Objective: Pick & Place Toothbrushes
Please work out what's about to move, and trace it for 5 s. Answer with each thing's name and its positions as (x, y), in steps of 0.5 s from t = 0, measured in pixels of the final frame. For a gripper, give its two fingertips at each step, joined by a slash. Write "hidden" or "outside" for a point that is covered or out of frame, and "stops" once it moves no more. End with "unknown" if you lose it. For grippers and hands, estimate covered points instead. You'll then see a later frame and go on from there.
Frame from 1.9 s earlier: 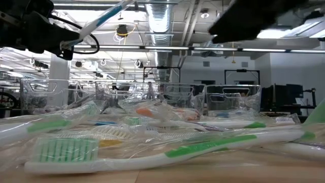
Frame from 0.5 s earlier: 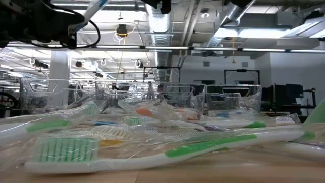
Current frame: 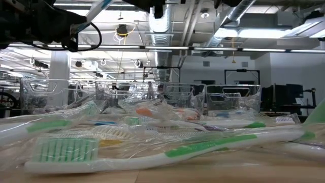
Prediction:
wrapped blue and white toothbrush: (96, 9) (96, 9) hidden hidden (221, 12) (230, 18) (230, 26) (227, 36) (224, 57) (226, 92) (226, 108)
robot's left gripper: (87, 22)/(87, 21) (91, 22)/(91, 22) (101, 25)/(94, 17) (103, 28)/(92, 17) (101, 27)/(90, 14) (100, 34)/(89, 24) stops
robot's right gripper: outside outside outside outside (214, 5)/(214, 4) (224, 12)/(225, 12) (222, 19)/(222, 19) (223, 36)/(224, 35) (216, 58)/(216, 58) (220, 83)/(223, 83) (224, 77)/(229, 75)

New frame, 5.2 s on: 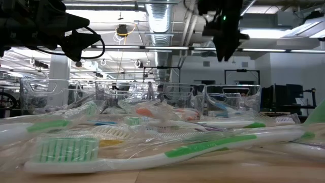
robot's left gripper: (100, 36)/(89, 23) (100, 37)/(89, 24) (99, 42)/(88, 30) (99, 43)/(87, 30) (98, 42)/(86, 29) (98, 43)/(86, 31) (97, 48)/(85, 37) (97, 50)/(84, 40) (96, 54)/(84, 44) stops
robot's right gripper: (220, 63)/(225, 62) (222, 39)/(225, 41) (229, 30)/(231, 33) (245, 76)/(245, 74) (255, 108)/(254, 103) (241, 95)/(241, 91) (216, 98)/(217, 95) (199, 97)/(201, 94) (212, 91)/(212, 93) (229, 117)/(221, 111) (233, 141)/(224, 132)

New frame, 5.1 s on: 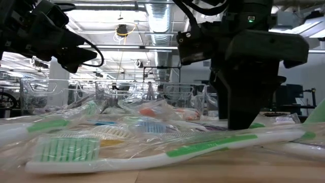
wrapped green and white toothbrush: (198, 124) (198, 123) (196, 123) (196, 123) (196, 123) (201, 116) (213, 101) (226, 85) (251, 31) (213, 8) (125, 3)
wrapped orange and white toothbrush: (156, 112) (166, 112) (167, 113) (167, 113) (167, 113) (171, 109) (184, 101) (196, 92) (208, 122) stops
robot's left gripper: (96, 55)/(84, 43) (96, 55)/(84, 44) (96, 56)/(84, 44) (96, 56)/(84, 45) (95, 59)/(83, 48) (94, 61)/(83, 50) (94, 61)/(82, 51) (94, 61)/(82, 51) (94, 62)/(82, 51) (94, 36)/(77, 21) (93, 18)/(73, 5)
robot's right gripper: (234, 140)/(224, 132) (236, 132)/(230, 127) (229, 111)/(228, 111) (218, 112)/(215, 110) (197, 111)/(198, 110) (212, 132)/(210, 128) (205, 132)/(205, 131) (232, 98)/(231, 97) (243, 38)/(242, 37) (199, 10)/(200, 9) outside

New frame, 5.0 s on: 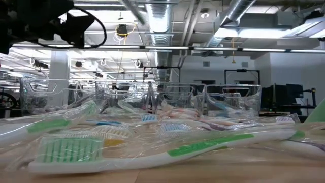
wrapped green and white toothbrush: (125, 3) (109, 13) (109, 14) (113, 21) (114, 22) (122, 26) (129, 30) (133, 45) (129, 68) (122, 84) (116, 100)
robot's left gripper: (93, 18)/(73, 5) (97, 5)/outside outside outside (108, 0)/outside (126, 10)/(125, 9) (143, 19)/(143, 18) (136, 47)/(137, 46) (131, 68)/(132, 68) (125, 72)/(126, 71) (122, 90)/(124, 89)
robot's right gripper: outside (100, 10)/(103, 11) (101, 13)/(103, 14) (104, 19)/(107, 21) (121, 41)/(131, 42) (190, 66)/(200, 61) (202, 57)/(211, 51) (200, 60)/(209, 53) (200, 60)/(209, 53) (195, 61)/(205, 54) (193, 60)/(203, 54)

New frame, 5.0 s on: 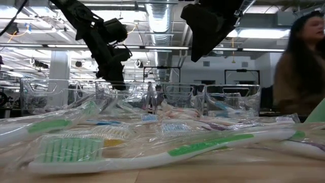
wrapped green and white toothbrush: (116, 100) (125, 109) stops
wrapped orange and white toothbrush: (208, 122) (208, 122) (208, 122) (208, 122) (208, 122) (209, 122) (209, 122) (209, 122) (199, 101) (190, 50) (177, 64)
robot's left gripper: (122, 90)/(124, 89) (123, 69)/(125, 68) (124, 52)/(125, 50) (125, 55)/(124, 53) (116, 51)/(112, 48) (103, 51)/(96, 47) (101, 53)/(95, 48) (103, 55)/(98, 51) (104, 70)/(101, 67) stops
robot's right gripper: (193, 60)/(203, 54) (202, 65)/(208, 58) (198, 60)/(206, 58) (202, 100)/(210, 93) (207, 128)/(215, 120) (208, 131)/(216, 124) (205, 131)/(215, 127) (203, 129)/(204, 128) (192, 103)/(192, 103) (176, 42)/(177, 42) (171, 62)/(171, 62)

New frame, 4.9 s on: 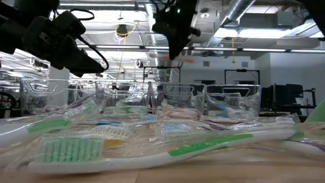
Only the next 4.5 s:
wrapped orange and white toothbrush: (177, 58) (178, 85) (178, 109) stops
robot's right gripper: (172, 59)/(173, 59) (175, 83)/(177, 83) (172, 77)/(180, 77) (177, 68)/(184, 66) (199, 56)/(205, 50) (198, 54)/(202, 48) (195, 47)/(198, 40) (194, 35)/(197, 28) (195, 13)/(199, 6) (193, 16)/(198, 10)

